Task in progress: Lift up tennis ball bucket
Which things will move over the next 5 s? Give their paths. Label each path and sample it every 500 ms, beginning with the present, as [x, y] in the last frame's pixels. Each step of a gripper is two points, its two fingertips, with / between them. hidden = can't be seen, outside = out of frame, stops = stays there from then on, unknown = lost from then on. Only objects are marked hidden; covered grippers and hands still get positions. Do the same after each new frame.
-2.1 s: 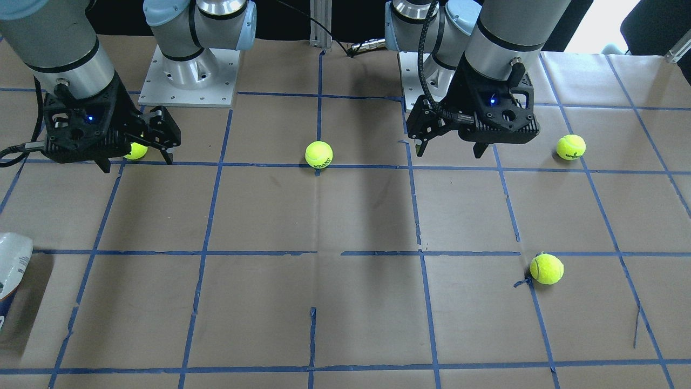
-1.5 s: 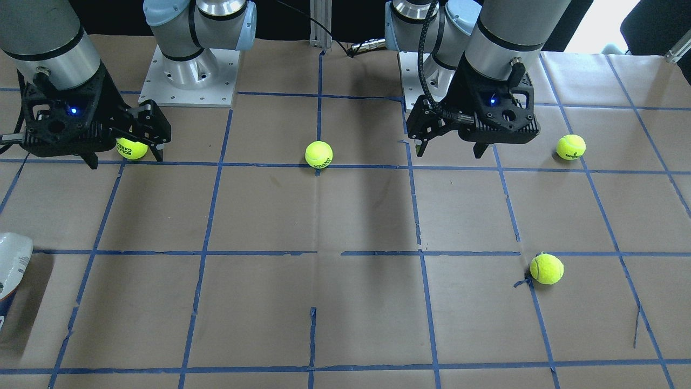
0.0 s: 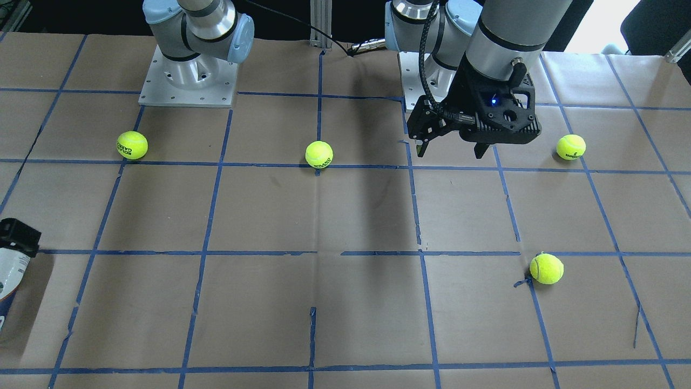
white and blue tennis ball can: [3, 279] [3, 279] [3, 279] [3, 279] [3, 279] [27, 283] [75, 292] [122, 301] [189, 293] [284, 263] [314, 263]
robot's right gripper: [33, 251]/outside outside outside outside outside [4, 338]/outside outside [52, 323]/[2, 341] [248, 282]/[222, 313] [350, 245]/[349, 272] [358, 240]/[363, 265]

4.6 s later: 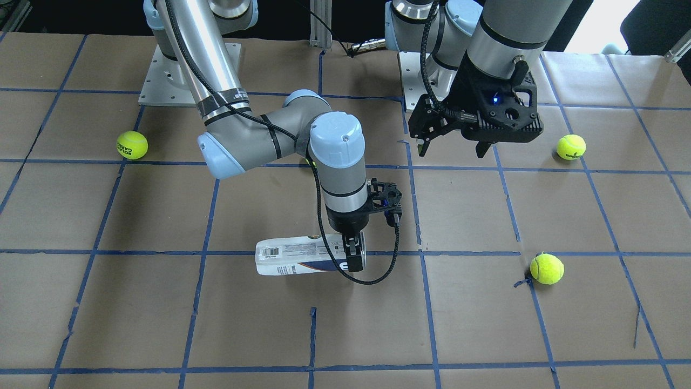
white and blue tennis ball can: [310, 255] [316, 266] [322, 277] [326, 294] [327, 308] [327, 306] [327, 305] [317, 298] [305, 291] [323, 287] [346, 284]
robot's left gripper: [476, 154]/[423, 152] [481, 153]/[428, 153] [491, 154]/[438, 154] [499, 169]/[452, 171] [459, 229]/[418, 226] [414, 255]/[381, 251] [403, 283]/[372, 278] [385, 295]/[360, 290] [347, 278]/[337, 275] [326, 245]/[324, 244] [341, 240]/[338, 239]
robot's right gripper: [353, 243]/[356, 269] [360, 238]/[365, 265] [354, 240]/[353, 275] [284, 252]/[262, 291] [214, 209]/[170, 239] [202, 155]/[151, 171] [197, 129]/[143, 134] [195, 132]/[143, 129] [191, 133]/[140, 130] [190, 134]/[139, 130] [186, 135]/[134, 131]

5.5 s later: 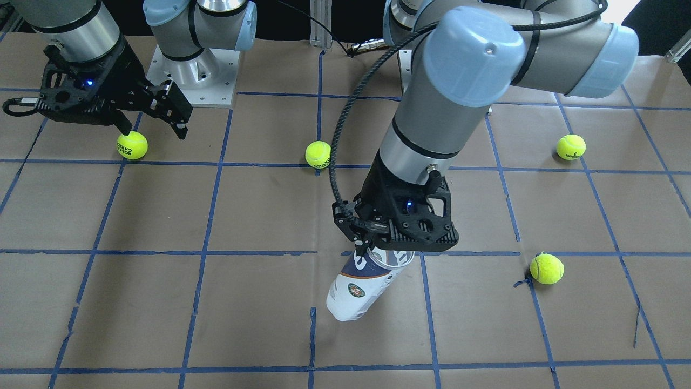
white and blue tennis ball can: [368, 281] [376, 285] [384, 289] [388, 292] stops
robot's left gripper: [371, 264]/[368, 264] [376, 280]/[373, 280] [368, 275]/[365, 274] [368, 272]/[361, 271] [389, 257]/[351, 252] [441, 188]/[389, 184] [470, 165]/[421, 164] [480, 164]/[429, 164] stops
robot's right gripper: [183, 135]/[132, 131] [178, 136]/[126, 132] [175, 135]/[123, 130] [175, 135]/[122, 130] [175, 135]/[122, 131] [174, 136]/[121, 131] [175, 139]/[120, 135] [168, 134]/[109, 127] [171, 137]/[113, 131] [165, 142]/[107, 136] [151, 145]/[93, 137]

